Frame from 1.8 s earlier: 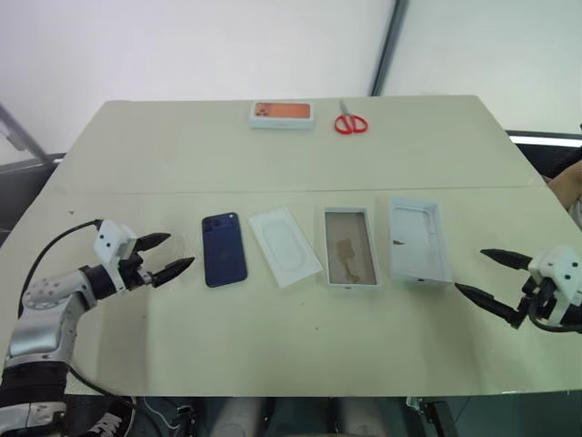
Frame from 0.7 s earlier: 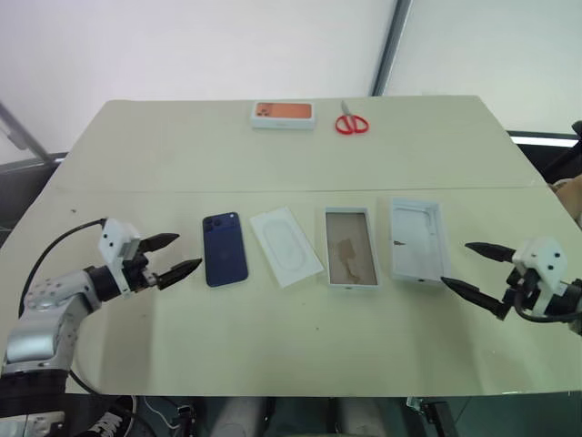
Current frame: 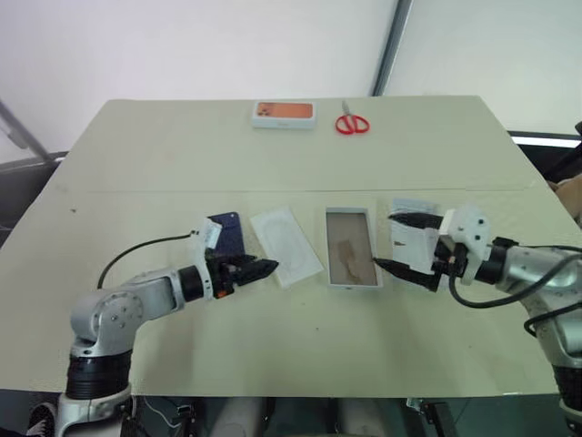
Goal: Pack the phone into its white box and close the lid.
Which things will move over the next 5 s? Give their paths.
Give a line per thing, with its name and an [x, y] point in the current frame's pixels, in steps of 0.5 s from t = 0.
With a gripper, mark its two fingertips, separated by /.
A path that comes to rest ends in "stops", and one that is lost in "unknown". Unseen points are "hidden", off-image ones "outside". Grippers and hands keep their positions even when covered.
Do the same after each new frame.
white insert tray: [286, 246] [286, 246] [283, 239] [280, 232] [276, 217] [279, 203] [287, 202] [300, 225] [306, 245] [306, 248] [307, 253]
white box base with brown interior: [352, 248] [352, 248] [352, 248] [352, 248] [352, 248] [335, 252] [318, 256] [307, 258] stops
left gripper: [257, 258]/[279, 264] [282, 259]/[288, 256] [277, 254]/[282, 252] [272, 250]/[275, 248] [266, 236]/[268, 235] [269, 225]/[272, 223] [275, 225]/[278, 223] [283, 246]/[286, 244] [286, 263]/[289, 261] [288, 261]/[291, 260] [289, 256]/[295, 256]
right gripper: [387, 217]/[372, 259] [384, 220]/[366, 260] [378, 230]/[363, 271] [372, 240]/[360, 282] [356, 260]/[350, 304] [332, 280]/[328, 300] [314, 283]/[312, 298] [334, 260]/[330, 287] [371, 246]/[363, 273] [367, 248]/[359, 274] [357, 243]/[349, 269]

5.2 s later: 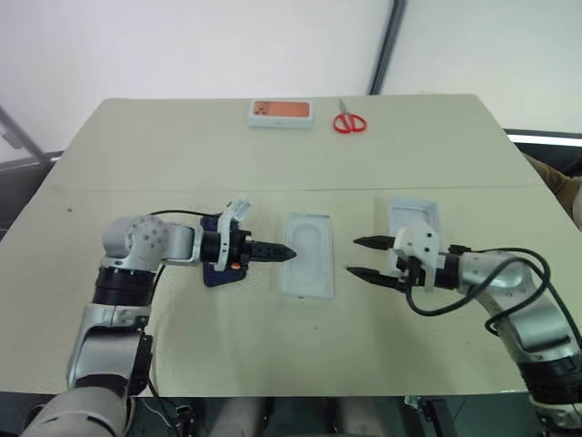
left gripper: [289, 254]/[296, 254] [259, 224]/[271, 232] [239, 229]/[252, 242] [241, 228]/[253, 240] [205, 233]/[217, 237] [194, 243]/[198, 240] [198, 249]/[203, 245] [203, 252]/[211, 245] [212, 252]/[221, 246] [221, 250]/[230, 245] [227, 251]/[233, 248]
right gripper: [353, 241]/[346, 268] [315, 244]/[315, 247] [292, 269]/[292, 272] [295, 255]/[295, 258] [288, 234]/[288, 237] [277, 222]/[277, 225] [247, 243]/[247, 247] [244, 246]/[244, 249] stops

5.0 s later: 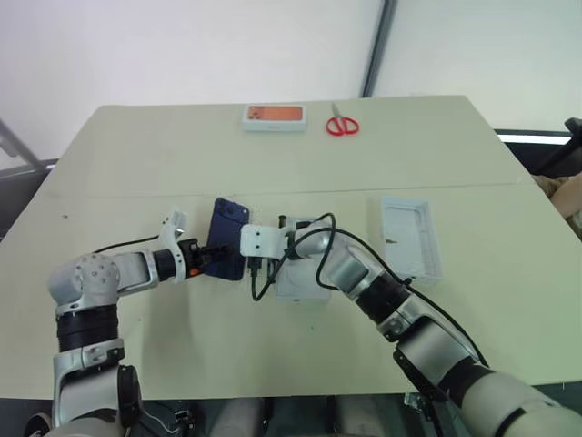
dark blue phone: [226, 239] [226, 237] [221, 230] [225, 225] [234, 225] [235, 225] [238, 226] [241, 226] [240, 225] stops
white insert tray: [304, 257] [304, 257] [304, 257] [304, 257] [304, 257] [302, 257] [300, 257] [298, 257] [294, 260] [287, 267] [289, 266]
white box base with brown interior: [304, 259] [304, 259] [304, 259] [304, 259] [304, 259] [302, 259] [300, 259] [298, 259] [294, 260] [287, 266] [290, 267]
left gripper: [227, 251]/[233, 248] [228, 249]/[233, 246] [227, 241]/[231, 237] [230, 236]/[234, 232] [241, 237]/[245, 233] [242, 237]/[246, 233] [243, 238]/[247, 235] [247, 238]/[250, 235] [246, 237]/[250, 233] stops
right gripper: [246, 248]/[246, 251] [243, 241]/[243, 245] [246, 226]/[245, 237] [303, 275]/[304, 314] [301, 282]/[301, 306] [299, 285]/[298, 301] [295, 286]/[294, 301] [293, 287]/[292, 299] [290, 291]/[289, 301] [281, 298]/[279, 311] [283, 292]/[281, 316]

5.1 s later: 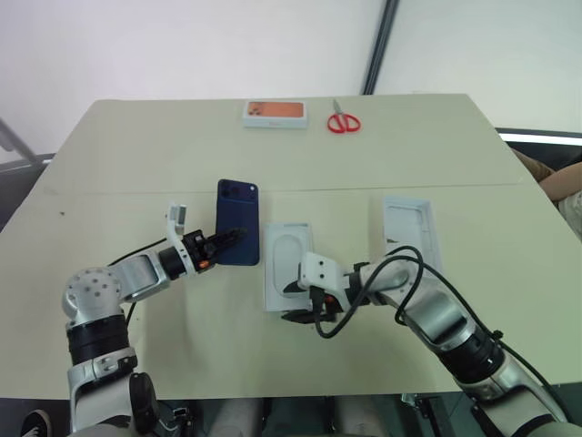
dark blue phone: [237, 222] [238, 222] [243, 224] [263, 241] [276, 256] [281, 259] [287, 261] [290, 264] [296, 263] [327, 264] [371, 266]
white insert tray: [289, 266] [289, 265] [290, 265] [291, 265] [291, 265] [291, 265] [291, 265] [291, 265] [297, 264] [327, 265] [371, 267]
white box base with brown interior: [290, 267] [290, 267] [290, 267] [290, 267] [290, 267] [290, 267] [290, 267] [290, 267] [297, 266] [327, 267] [371, 268]
white box lid with blue phone picture: [418, 240] [418, 240] [418, 240] [418, 240] [418, 240] [418, 240] [418, 240] [418, 240] [421, 241] [428, 243] [437, 245]
left gripper: [244, 234]/[247, 230] [245, 234]/[248, 230] [250, 236]/[253, 233] [268, 252]/[272, 249] [282, 267]/[286, 263] [289, 264]/[296, 259] [276, 267]/[285, 262] [249, 260]/[254, 256] [259, 261]/[262, 261] [299, 265]/[301, 267] [342, 268]/[344, 269]
right gripper: [283, 291]/[281, 317] [281, 282]/[279, 297] [287, 272]/[287, 274] [322, 256]/[322, 259] [331, 259]/[331, 262] [328, 257]/[328, 259] [322, 257]/[322, 259] [320, 256]/[320, 258] [322, 258]/[322, 261] [350, 260]/[350, 263] [393, 259]/[393, 262]

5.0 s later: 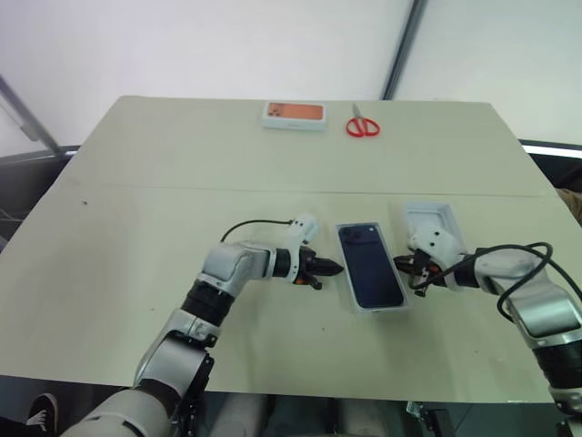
dark blue phone: [371, 266] [371, 266] [358, 266] stops
white insert tray: [371, 267] [372, 267] [358, 267] stops
white box base with brown interior: [371, 268] [372, 268] [358, 268] stops
white box lid with blue phone picture: [437, 245] [436, 243] [431, 239] [430, 239] [427, 238] [425, 237] [420, 235] [407, 228] [368, 237] [328, 246] [311, 252]
left gripper: [342, 268]/[344, 269] [341, 265]/[343, 267] [314, 249]/[316, 251] [295, 240]/[301, 253] [281, 229]/[291, 256] [275, 216]/[282, 257] [277, 222]/[283, 264] [278, 225]/[285, 261] [279, 234]/[284, 258] [279, 244]/[282, 254] [293, 249]/[295, 251]
right gripper: [393, 259]/[393, 262] [394, 261]/[394, 264] [391, 244]/[391, 247] [404, 244]/[392, 251] [416, 246]/[389, 257] [408, 251]/[388, 256] [402, 249]/[396, 251] [396, 241]/[393, 243] [360, 250]/[356, 250] [323, 259]/[319, 258] [314, 261]/[308, 259]

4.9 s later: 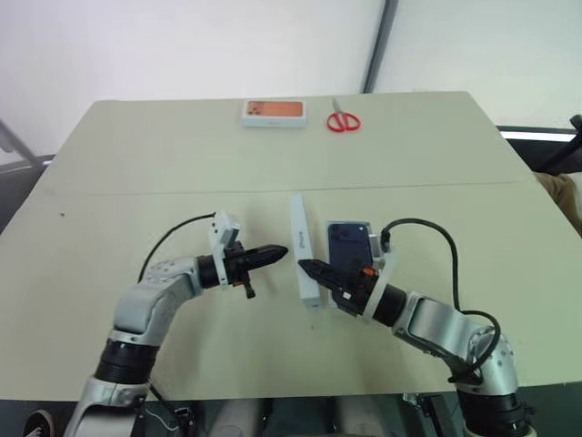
white box lid with blue phone picture: [306, 251] [331, 255] [346, 264] [346, 268] [349, 270] [356, 267] [365, 260] [368, 261] stops
left gripper: [286, 249]/[288, 250] [318, 251]/[320, 253] [338, 259]/[340, 261] [318, 262]/[320, 264] [316, 270]/[318, 272] [323, 265]/[324, 266] [332, 253]/[333, 255] [334, 251]/[336, 253] [343, 204]/[345, 206] [352, 241]/[357, 249] [346, 245]/[356, 263]
right gripper: [302, 264]/[298, 261] [364, 250]/[348, 252] [403, 238]/[387, 243] [382, 239]/[380, 242] [375, 247]/[374, 249] [378, 246]/[377, 249] [390, 242]/[389, 245] [392, 248]/[391, 251] [402, 206]/[401, 208] [376, 245]/[371, 253] [378, 247]/[367, 262]

